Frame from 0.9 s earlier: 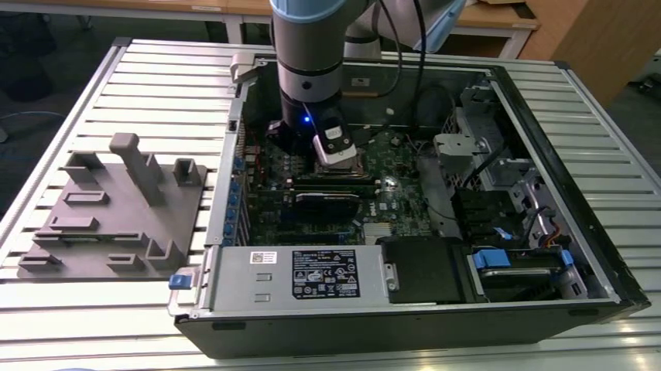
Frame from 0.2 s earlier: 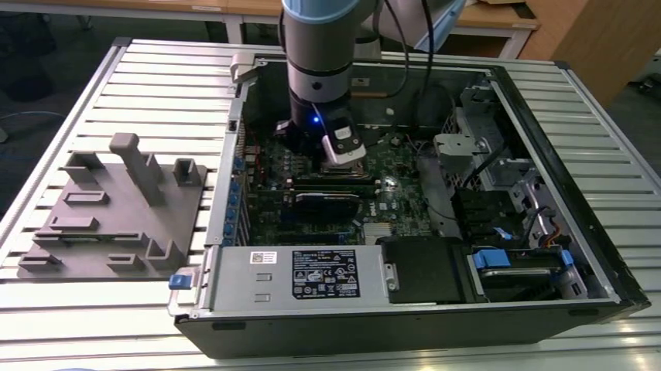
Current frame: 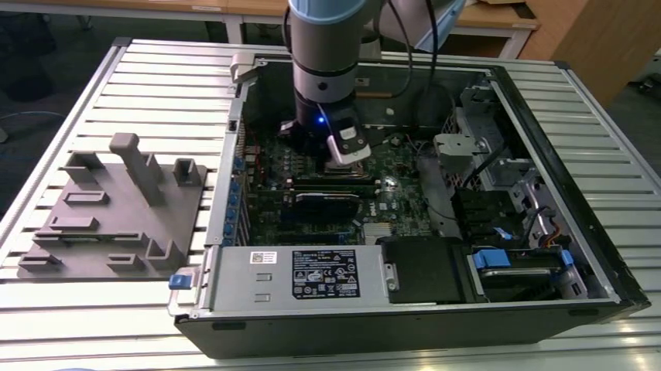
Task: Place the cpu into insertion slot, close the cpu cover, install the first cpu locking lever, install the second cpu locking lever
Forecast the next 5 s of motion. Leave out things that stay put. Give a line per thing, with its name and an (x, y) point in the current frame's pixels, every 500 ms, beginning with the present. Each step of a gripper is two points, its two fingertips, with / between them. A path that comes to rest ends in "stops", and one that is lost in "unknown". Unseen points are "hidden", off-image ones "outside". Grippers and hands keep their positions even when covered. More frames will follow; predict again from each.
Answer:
gripper: (321, 169)/(320, 169) (330, 170)/(329, 170) (332, 169)/(332, 169) (332, 167)/(332, 167) (332, 165)/(332, 165) (332, 164)/(331, 164) (334, 164)/(334, 164) (335, 164)/(335, 164) (335, 162)/(335, 162) stops

